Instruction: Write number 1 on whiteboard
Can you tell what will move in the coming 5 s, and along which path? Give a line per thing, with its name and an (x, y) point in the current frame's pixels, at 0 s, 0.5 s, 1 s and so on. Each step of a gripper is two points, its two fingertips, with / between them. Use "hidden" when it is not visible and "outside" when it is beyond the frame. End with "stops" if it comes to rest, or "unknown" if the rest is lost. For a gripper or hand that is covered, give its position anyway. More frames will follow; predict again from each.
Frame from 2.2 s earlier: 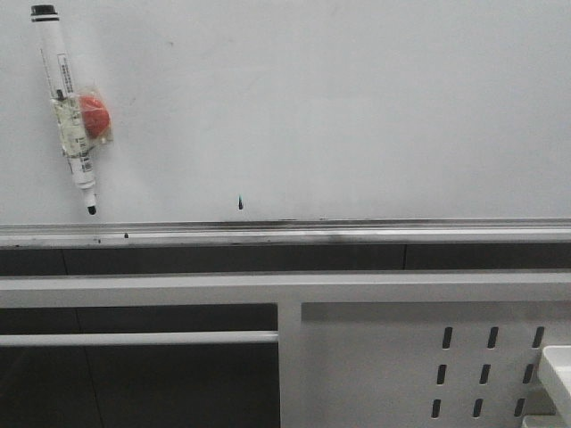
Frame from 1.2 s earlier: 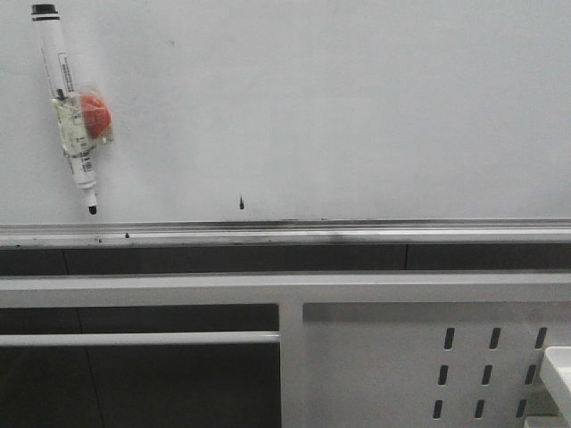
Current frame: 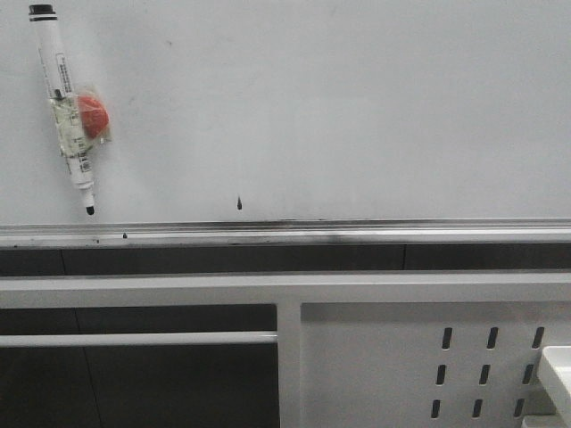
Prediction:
white marker with red magnet: (71, 109) (71, 109) (71, 109) (71, 109) (71, 109) (71, 109) (71, 109) (92, 67) (109, 31) hidden hidden
left gripper: outside outside outside outside outside (87, 143)/(40, 136) (114, 147)/(65, 140) (127, 79)/(84, 73) (136, 21)/(98, 16) outside outside

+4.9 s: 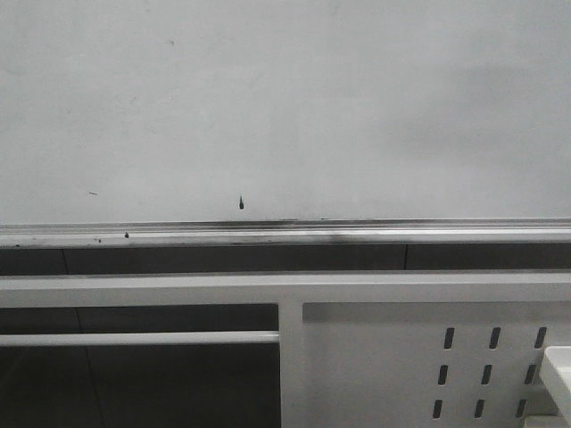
white marker with red magnet: hidden hidden hidden hidden hidden hidden (104, 66) (126, 75) (187, 64) (218, 51) (242, 58)
left gripper: outside outside outside outside outside outside (109, 125)/(76, 85) (123, 139)/(94, 91) (184, 127)/(154, 78) (196, 111)/(163, 46) (180, 121)/(145, 34)

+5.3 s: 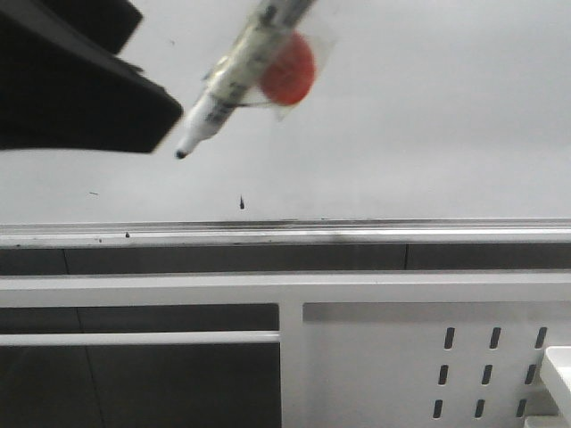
white marker with red magnet: (257, 62) (309, 34) hidden hidden hidden hidden (370, 101) (339, 124) (295, 104) (272, 86) (264, 77)
left gripper: (170, 127)/(134, 27) outside outside outside outside outside outside (84, 187)/(69, 127) (222, 211)/(181, 136) (250, 196)/(209, 140) (248, 185)/(210, 140)
right gripper: outside outside outside outside outside outside (379, 51)/(404, 51) (344, 60)/(374, 56) (302, 25)/(332, 22) (283, 9)/(311, 5) (277, 3)/(304, 0)

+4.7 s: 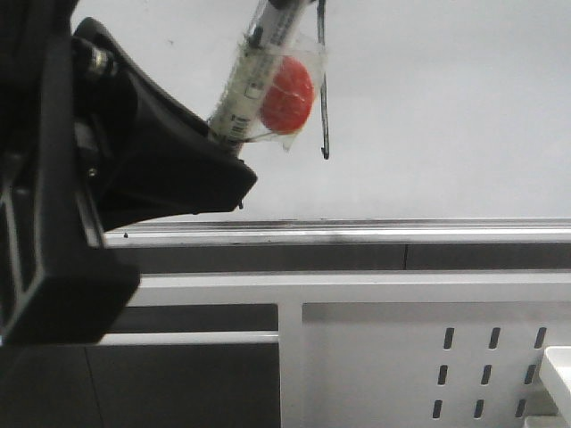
white marker with red magnet: (265, 78) (263, 77) (249, 113) (230, 155) (178, 146) (102, 107) (131, 88) (150, 86) (143, 100) (140, 117) (139, 124)
left gripper: (249, 185)/(211, 141) (248, 185)/(210, 140) (234, 221)/(196, 174) (214, 263)/(177, 215) (175, 248)/(135, 210) (122, 200)/(79, 178) (175, 166)/(118, 146) (216, 140)/(157, 145) (217, 139)/(166, 168) (219, 156)/(167, 183) (221, 160)/(168, 190)
right gripper: (278, 4)/(305, 0) (277, 3)/(303, 0) (247, 37)/(284, 34) (221, 87)/(264, 82) outside outside outside outside outside outside outside

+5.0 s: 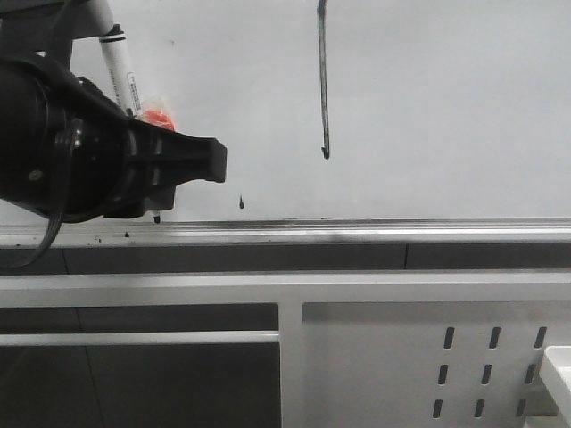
left gripper: (221, 160)/(168, 190) (226, 154)/(188, 189) (202, 107)/(179, 154) (152, 140)/(116, 84) (128, 146)/(86, 63) (123, 133)/(80, 77) (123, 141)/(78, 95) (122, 120)/(77, 80) outside outside outside

